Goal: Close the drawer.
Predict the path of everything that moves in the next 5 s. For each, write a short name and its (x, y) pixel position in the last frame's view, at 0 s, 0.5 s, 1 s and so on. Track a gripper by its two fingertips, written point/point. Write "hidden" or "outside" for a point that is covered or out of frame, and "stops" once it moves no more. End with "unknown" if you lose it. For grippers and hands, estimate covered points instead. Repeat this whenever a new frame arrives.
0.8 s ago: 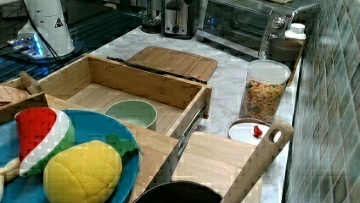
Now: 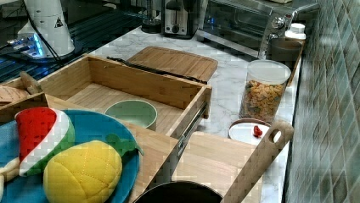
wooden drawer with black handle: (125, 101) (125, 101) (125, 101) (125, 101) (125, 101) (125, 101) (125, 101) (123, 103) (120, 106) (110, 115) (98, 126)
black robot gripper: outside outside (186, 44)/(188, 43) (173, 54)/(176, 53) (169, 61)/(171, 59) (164, 67)/(167, 66) (159, 74)/(162, 72) (154, 75)/(156, 73) (149, 77)/(152, 76) (142, 87)/(145, 85) (131, 99)/(134, 97)

